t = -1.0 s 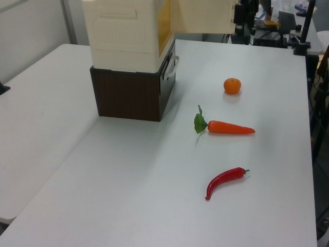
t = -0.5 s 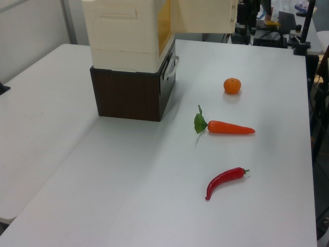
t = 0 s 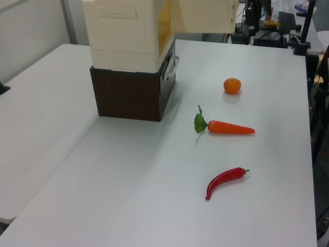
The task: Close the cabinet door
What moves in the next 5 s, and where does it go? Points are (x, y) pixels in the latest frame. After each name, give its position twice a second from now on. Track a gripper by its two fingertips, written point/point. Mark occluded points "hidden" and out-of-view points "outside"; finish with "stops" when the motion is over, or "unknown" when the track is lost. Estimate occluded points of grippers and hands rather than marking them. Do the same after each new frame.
cream cabinet door: (204, 11) (204, 11) (204, 11) (204, 12) (203, 14) (195, 19) (183, 22) (166, 24) stops
gripper: (255, 32)/(252, 36) (265, 21)/(265, 21) (264, 4)/(264, 4) (235, 6)/(235, 6) (224, 13)/(224, 13) (211, 25)/(211, 25) (192, 32)/(192, 32) (167, 37)/(167, 37) (162, 31)/(162, 31) (162, 30)/(162, 30) (195, 46)/(195, 46)

